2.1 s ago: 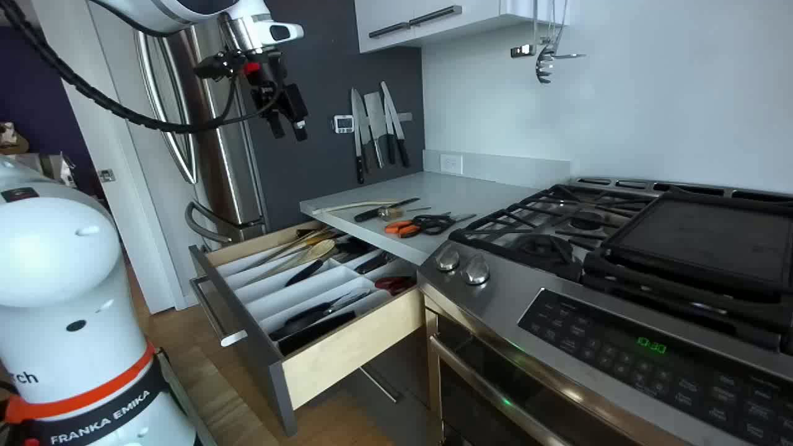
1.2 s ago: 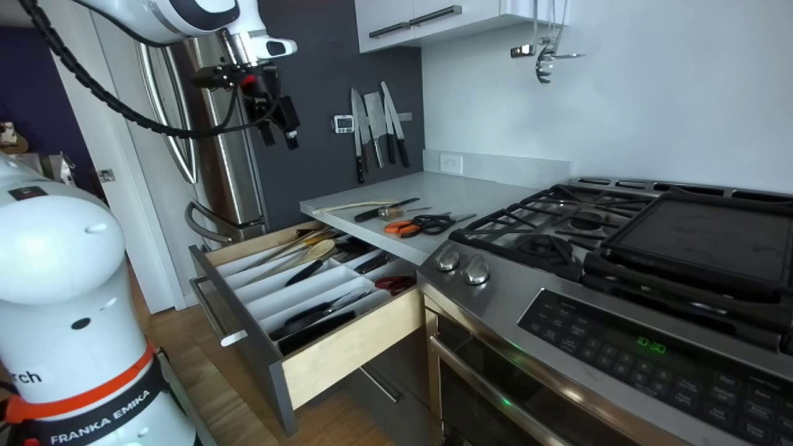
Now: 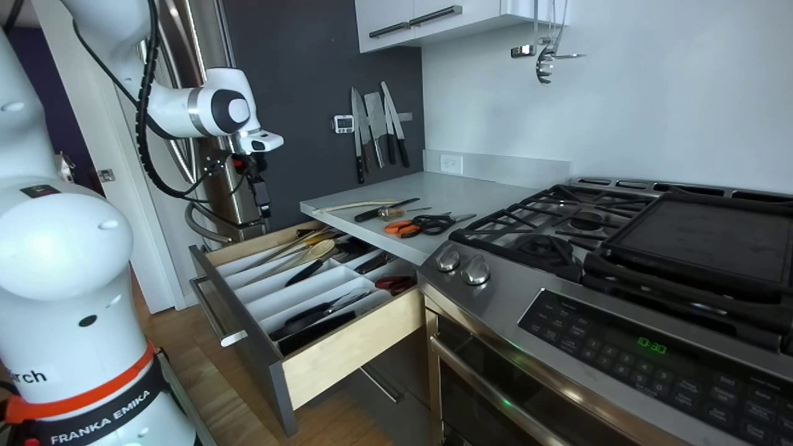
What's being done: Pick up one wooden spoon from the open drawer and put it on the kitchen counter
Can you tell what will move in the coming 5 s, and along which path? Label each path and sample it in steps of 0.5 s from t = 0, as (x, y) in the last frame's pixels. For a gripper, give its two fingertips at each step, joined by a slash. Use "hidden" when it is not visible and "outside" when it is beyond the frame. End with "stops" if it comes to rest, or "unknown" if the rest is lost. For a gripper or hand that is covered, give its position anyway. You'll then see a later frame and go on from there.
gripper: (268, 216)/(261, 206) (270, 217)/(262, 206) (270, 218)/(262, 208) (282, 236)/(273, 226) (293, 257)/(285, 245) (296, 263)/(290, 253) (300, 264)/(294, 254) (299, 264)/(294, 256) (295, 259)/(290, 251) (300, 262)/(295, 254) (301, 263)/(296, 255)

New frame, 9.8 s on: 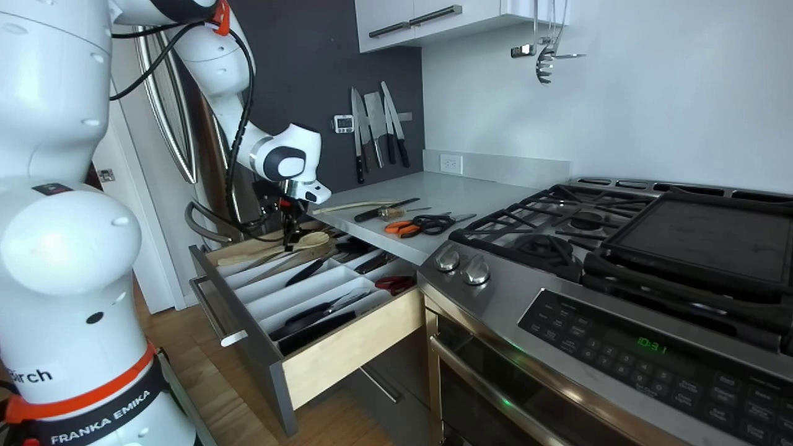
light wooden spoon: (276, 250) (266, 229) (258, 201) (276, 179) (302, 177) (329, 175) (334, 177) (339, 186) (348, 194) (356, 197) (359, 199)
gripper: (289, 251)/(287, 246) (279, 233)/(278, 228) (270, 205)/(268, 200) (290, 183)/(290, 179) (333, 175)/(333, 171) (341, 178)/(341, 174) (343, 179)/(343, 175) (348, 191)/(348, 187) (358, 199)/(357, 195) (367, 203)/(366, 199) (370, 208)/(369, 203)

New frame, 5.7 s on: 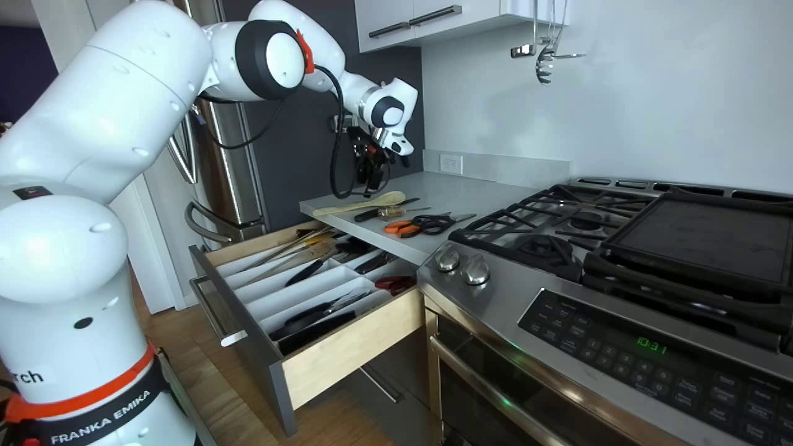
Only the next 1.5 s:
gripper: (368, 198)/(363, 185) (349, 189)/(339, 180) (342, 180)/(323, 171) (329, 188)/(303, 180)

